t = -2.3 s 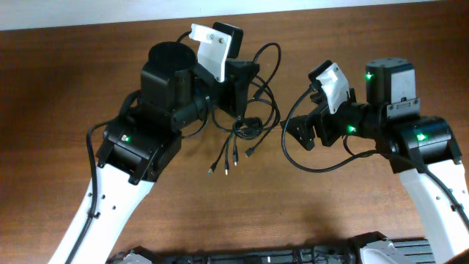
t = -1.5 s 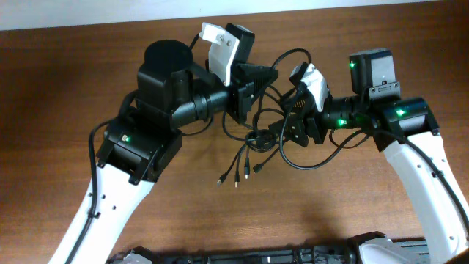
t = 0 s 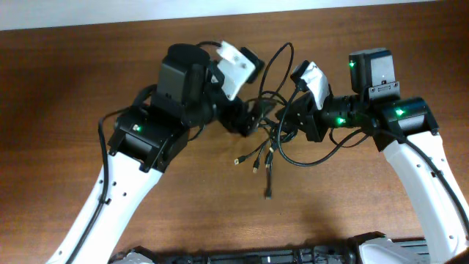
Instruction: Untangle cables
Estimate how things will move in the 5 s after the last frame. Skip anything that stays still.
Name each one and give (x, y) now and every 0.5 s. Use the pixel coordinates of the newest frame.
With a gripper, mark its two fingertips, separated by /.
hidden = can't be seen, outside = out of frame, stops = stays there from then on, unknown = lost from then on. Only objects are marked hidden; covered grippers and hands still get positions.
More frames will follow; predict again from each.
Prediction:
long black cable: (270, 121) (267, 127) (265, 134) (265, 137) (268, 134) (270, 129) (276, 129) (277, 122) (267, 111) (260, 117) (231, 134)
black cable with gold plug: (270, 134) (271, 140) (272, 147) (275, 146) (280, 137) (284, 128) (291, 130) (286, 127) (282, 119) (267, 150) (225, 155)
short coiled black cable: (275, 136) (277, 142) (279, 149) (281, 147) (285, 132) (289, 122) (290, 122) (283, 118) (277, 110) (256, 132) (228, 144)
robot's left gripper: (243, 76)/(274, 103) (272, 90)/(261, 133) (275, 101)/(266, 128) (268, 110)/(268, 110) (260, 105)/(260, 105) (286, 114)/(286, 114) (276, 116)/(276, 116) (242, 116)/(242, 116) (207, 106)/(207, 106) (183, 103)/(183, 103) (180, 103)/(180, 103)
robot's right gripper: (278, 114)/(278, 114) (273, 121)/(273, 121) (269, 123)/(269, 123) (269, 124)/(269, 124) (272, 120)/(287, 104) (290, 92)/(315, 89) (298, 88)/(326, 87) (298, 87)/(326, 85) (307, 83)/(336, 83) (333, 79)/(367, 82) (349, 80)/(384, 85)

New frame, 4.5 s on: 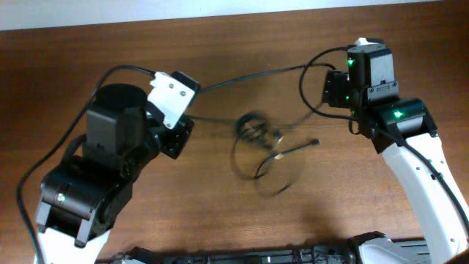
long black cable: (260, 117) (231, 134) (230, 142) (245, 147) (245, 147) (245, 147) (245, 147) (245, 143) (244, 124) (255, 121) (265, 124)
black cable with gold plug: (267, 150) (225, 155) (211, 153) (216, 158) (216, 158) (216, 158) (218, 158) (220, 149) (226, 117) (245, 107) (257, 109)
short coiled black cable: (256, 132) (228, 144) (219, 146) (224, 153) (224, 153) (224, 153) (224, 153) (227, 143) (232, 109) (254, 98) (268, 99)
robot's left gripper: (183, 103)/(183, 103) (180, 103)/(180, 103) (226, 107)/(236, 115) (210, 105)/(240, 125) (221, 132)/(247, 137) (219, 147)/(240, 139) (219, 156)/(235, 149) (228, 150)/(230, 149) (230, 105)/(233, 105) (266, 93)/(268, 94) (271, 94)/(273, 95)
robot's right gripper: (333, 79)/(367, 82) (349, 80)/(384, 85) (332, 88)/(369, 91) (331, 88)/(368, 91) (331, 89)/(368, 91) (330, 89)/(368, 91) (330, 89)/(368, 91) (330, 90)/(368, 92) (331, 97)/(369, 99) (275, 123)/(294, 101) (279, 113)/(292, 99)

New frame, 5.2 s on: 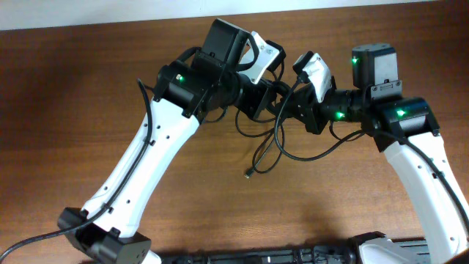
long black cable: (266, 123) (265, 121) (263, 120) (256, 118) (252, 117) (262, 118) (266, 106) (272, 115) (269, 113) (255, 104) (273, 113)
black cable with gold plug: (258, 109) (257, 104) (255, 101) (245, 101) (238, 102) (246, 104) (242, 103) (248, 109) (244, 108) (228, 102) (247, 111)
short coiled black cable: (268, 98) (266, 93) (265, 89) (257, 89) (251, 89) (260, 90) (258, 84) (262, 93) (257, 90) (241, 82) (261, 91)
robot's left gripper: (272, 95)/(275, 97) (249, 99)/(270, 101) (265, 90)/(276, 90) (259, 86)/(259, 86) (251, 89)/(251, 89) (258, 91)/(258, 91) (240, 86)/(240, 86) (255, 93)/(255, 93) (246, 89)/(246, 89) (229, 86)/(229, 86) (250, 95)/(250, 95)
robot's right gripper: (280, 104)/(280, 103) (282, 97)/(282, 97) (277, 96)/(277, 96) (277, 101)/(283, 95) (279, 100)/(284, 95) (281, 101)/(281, 101) (277, 108)/(291, 96) (282, 92)/(283, 91) (284, 109)/(285, 109) (273, 102)/(294, 83) (279, 97)/(289, 87)

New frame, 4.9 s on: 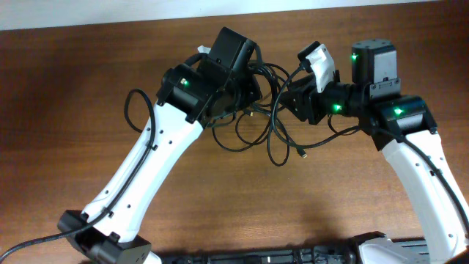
long black cable: (273, 113) (274, 113) (274, 109) (280, 111) (262, 117) (233, 122) (227, 123) stops
black cable with gold plug: (247, 111) (249, 111) (245, 106) (253, 112) (240, 124) (210, 138) (204, 141) stops
short coiled black cable: (261, 91) (264, 91) (261, 87) (265, 91) (243, 106) (204, 123) (196, 126) stops
robot's left gripper: (248, 95)/(248, 95) (253, 95)/(253, 95) (243, 87)/(243, 87) (251, 93)/(251, 93) (246, 76)/(246, 76) (192, 63)/(209, 53) (126, 90)/(169, 70) (91, 99)/(141, 89) (87, 105)/(135, 91) stops
robot's right gripper: (278, 97)/(289, 87) (284, 92)/(284, 92) (303, 103)/(303, 103) (288, 82)/(323, 77) (285, 107)/(317, 105) (287, 97)/(319, 88) (287, 97)/(320, 86) (230, 127)/(255, 111) (193, 143)/(214, 124) (187, 144)/(205, 126) (190, 135)/(203, 122)

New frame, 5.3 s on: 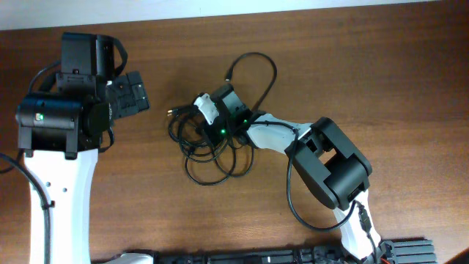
long black cable: (228, 122) (254, 109) (289, 98) (352, 101) (388, 130) (425, 159) (428, 161) (425, 156) stops
black cable with gold plug: (205, 141) (226, 139) (243, 138) stops
short coiled black cable: (196, 129) (215, 124) (230, 119) stops
robot's right gripper: (197, 130)/(197, 130) (222, 92)/(222, 92) (308, 15)/(308, 14) outside outside outside (446, 100)/outside (386, 75)/(414, 76) (289, 98)/(310, 87) (244, 131)/(270, 123) (236, 180)/(254, 157)

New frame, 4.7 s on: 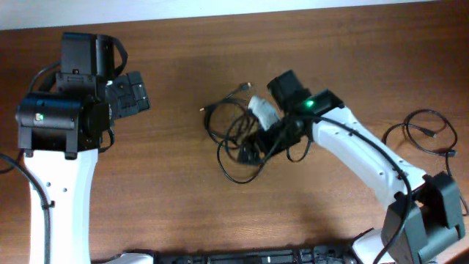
black cable with gold plug: (242, 141) (242, 141) (242, 141) (248, 130) (271, 78) (297, 52) (281, 55) (273, 84) (345, 42) (437, 95) (443, 29)
short coiled black cable: (232, 119) (232, 119) (232, 119) (233, 119) (235, 118) (258, 106) (276, 100) stops
robot's right gripper: (240, 159)/(264, 146) (241, 190)/(258, 166) (247, 199)/(249, 168) (247, 185)/(247, 185) (282, 16)/(282, 15) outside (288, 25)/(289, 25) (244, 88)/(244, 88) outside outside outside

